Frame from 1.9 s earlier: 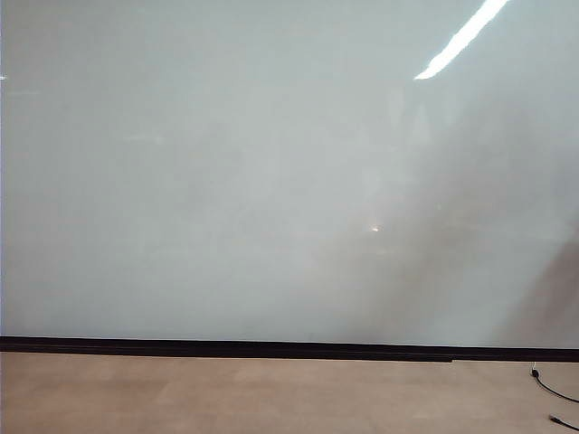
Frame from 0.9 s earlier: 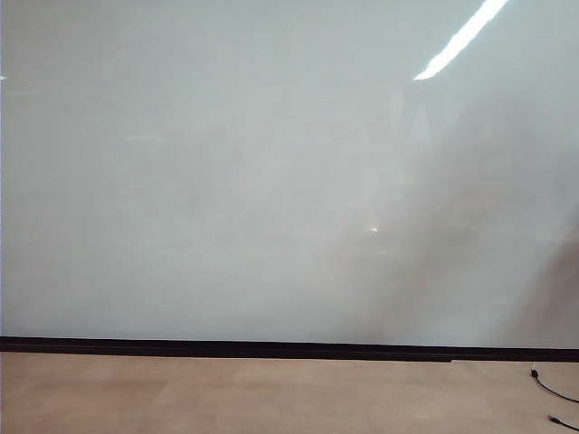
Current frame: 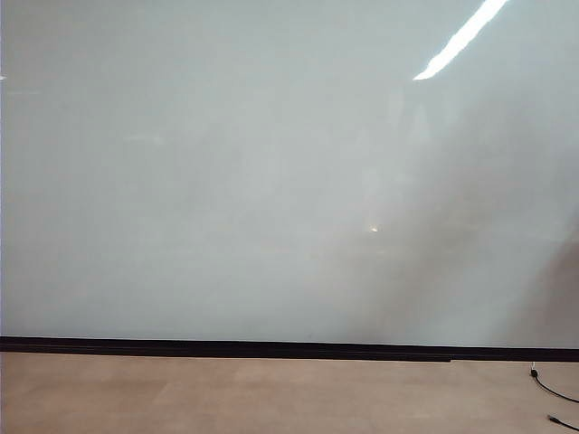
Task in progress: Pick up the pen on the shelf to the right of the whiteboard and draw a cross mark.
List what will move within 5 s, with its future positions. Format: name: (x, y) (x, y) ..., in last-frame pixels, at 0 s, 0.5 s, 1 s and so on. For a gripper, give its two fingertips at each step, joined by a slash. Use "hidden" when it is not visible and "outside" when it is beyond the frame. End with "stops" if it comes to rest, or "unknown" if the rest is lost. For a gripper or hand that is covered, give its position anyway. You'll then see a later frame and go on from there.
white marker pen with black band: hidden hidden hidden hidden hidden hidden (559, 128) (415, 129) (369, 159) (366, 161) (344, 153)
robot's right gripper: outside outside outside outside outside outside outside (412, 107)/(417, 110) (373, 163)/(378, 167) (377, 153)/(381, 157) (350, 151)/(354, 154)

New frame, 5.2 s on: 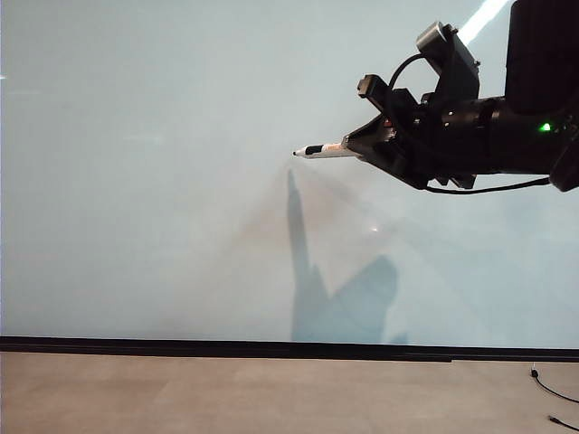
white marker pen with black band: (333, 150) (332, 137) (338, 147) (342, 155) (361, 171) (385, 192) (402, 206) (359, 160) (334, 181) (330, 184) (331, 188)
robot's right gripper: (346, 145)/(350, 148) (344, 132)/(347, 135) (350, 143)/(354, 147) (357, 149)/(361, 152) (376, 167)/(380, 170) (398, 187)/(403, 190) (414, 200)/(419, 203) (373, 154)/(378, 156) (339, 168)/(344, 168) (338, 174)/(343, 174) (341, 174)/(346, 174)

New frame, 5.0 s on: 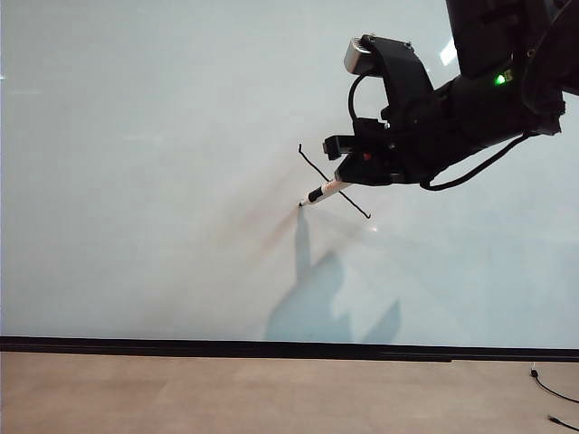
white marker pen with black band: (331, 188) (335, 181) (344, 166) (361, 151) (380, 128) (390, 117) (419, 56) (507, 19) (573, 54) (572, 104) hidden
robot's right gripper: (341, 174)/(346, 174) (345, 167)/(350, 167) (353, 154)/(358, 154) (368, 138)/(374, 138) (388, 112)/(393, 111) (399, 100)/(405, 100) (394, 63)/(399, 63) outside outside outside outside

